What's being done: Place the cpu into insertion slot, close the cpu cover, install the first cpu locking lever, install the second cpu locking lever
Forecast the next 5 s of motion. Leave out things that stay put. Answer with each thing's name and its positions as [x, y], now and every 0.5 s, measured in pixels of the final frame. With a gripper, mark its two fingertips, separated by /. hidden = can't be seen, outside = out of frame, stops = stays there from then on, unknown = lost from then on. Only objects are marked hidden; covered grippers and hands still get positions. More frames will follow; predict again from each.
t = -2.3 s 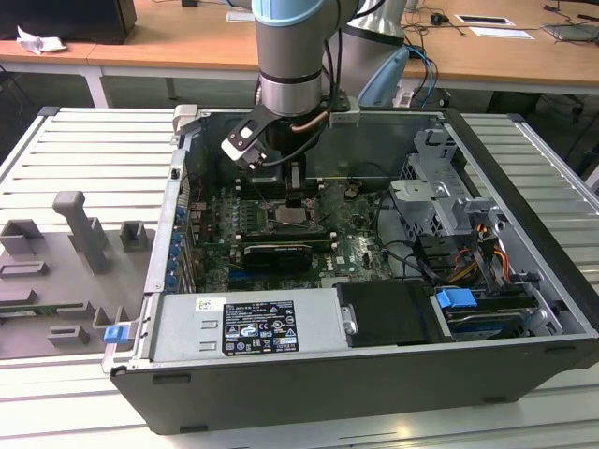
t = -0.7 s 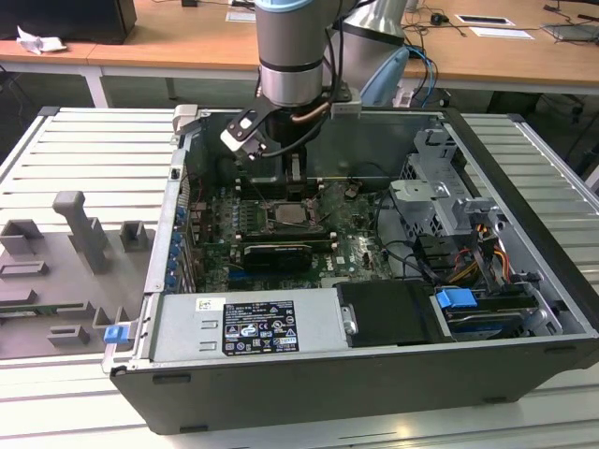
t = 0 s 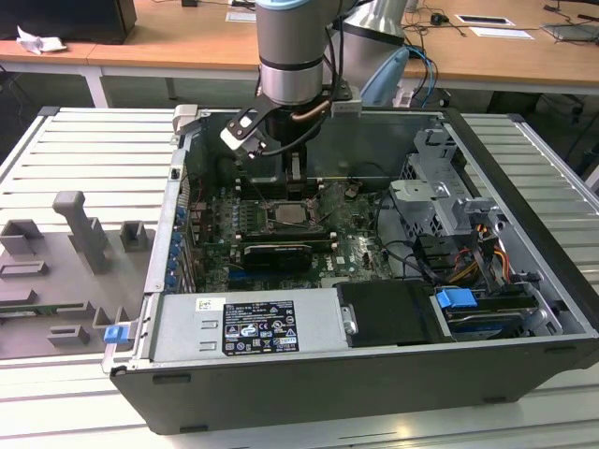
gripper: [295, 202]/[294, 202] [295, 202]/[295, 201] [295, 201]/[295, 201] [295, 200]/[295, 200] [295, 199]/[295, 198] [295, 195]/[295, 194] [301, 193]/[301, 193] [307, 193]/[307, 192] [309, 190]/[309, 190] [319, 190]/[319, 190] [326, 187]/[326, 187]

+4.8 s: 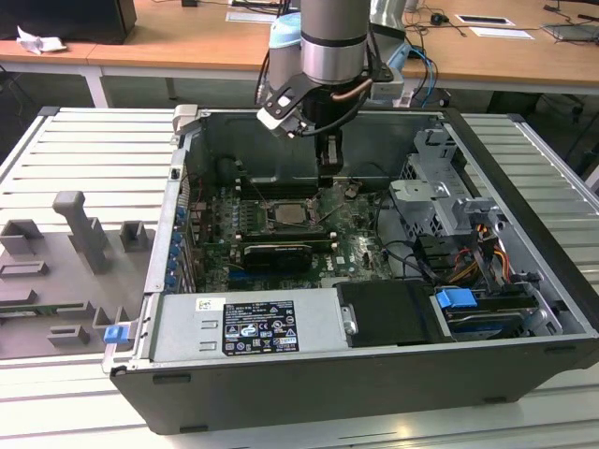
gripper: [325, 189]/[324, 189] [329, 187]/[329, 187] [335, 187]/[335, 187] [339, 187]/[339, 187] [343, 187]/[343, 187] [346, 187]/[346, 187] [350, 187]/[350, 186] [354, 187]/[354, 186] [358, 187]/[358, 186] [358, 192]/[358, 192] [356, 197]/[356, 197]

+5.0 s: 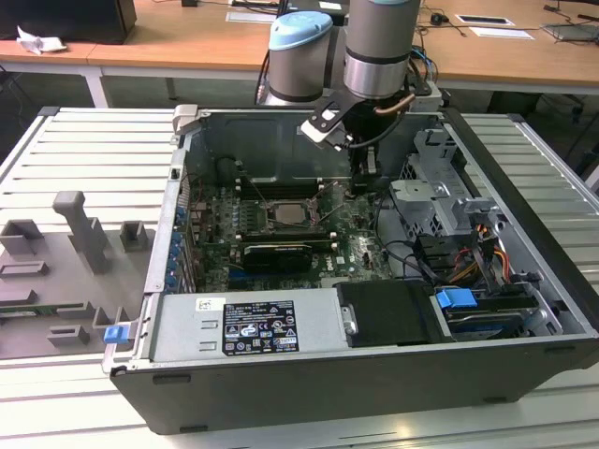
gripper: [356, 197]/[356, 197] [351, 199]/[351, 198] [345, 199]/[345, 198] [342, 199]/[342, 198] [338, 199]/[338, 199] [338, 199]/[338, 199] [336, 199]/[336, 199] stops

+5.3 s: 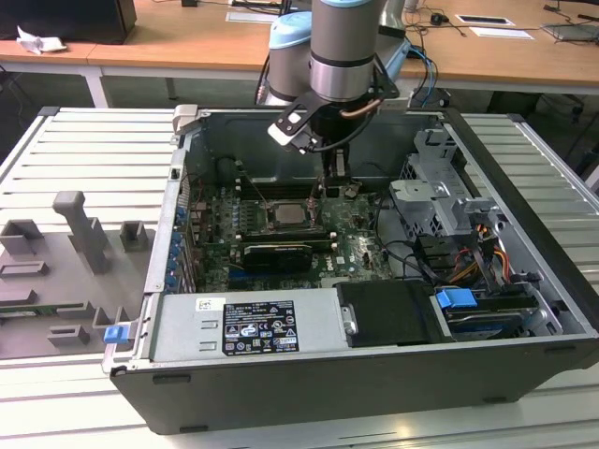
metal CPU socket cover: [315, 199] [315, 199] [314, 199] [314, 199] [313, 199] [313, 199] [312, 199] [310, 200] [304, 205] [298, 209] [292, 213]

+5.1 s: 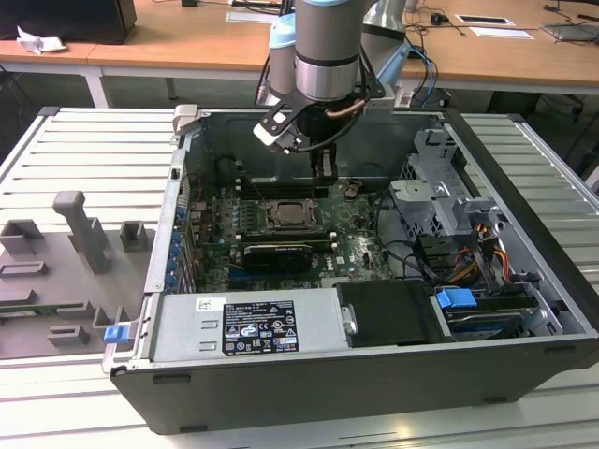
gripper: [319, 199]/[319, 199] [316, 199]/[316, 199] [315, 200]/[315, 199] [313, 200]/[313, 199] [311, 200]/[311, 200] [310, 200]/[310, 200] [307, 200]/[307, 200] [305, 200]/[305, 200] [303, 200]/[303, 200] stops

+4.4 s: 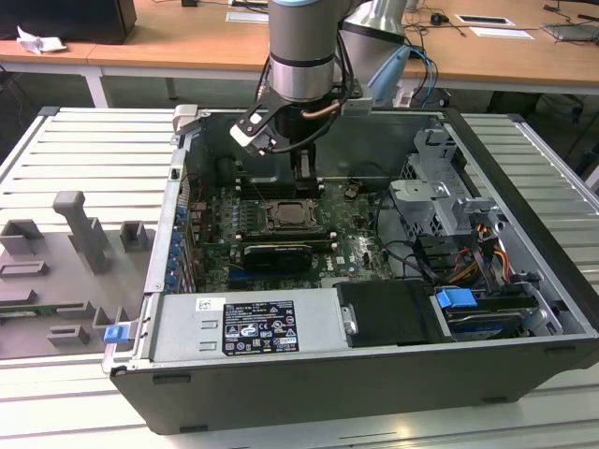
gripper: [302, 200]/[302, 200] [300, 200]/[300, 200] [297, 201]/[297, 200] [295, 201]/[295, 200] [292, 201]/[292, 201] [291, 201]/[291, 201] [289, 201]/[289, 201] [286, 201]/[286, 201] [283, 201]/[283, 201] stops

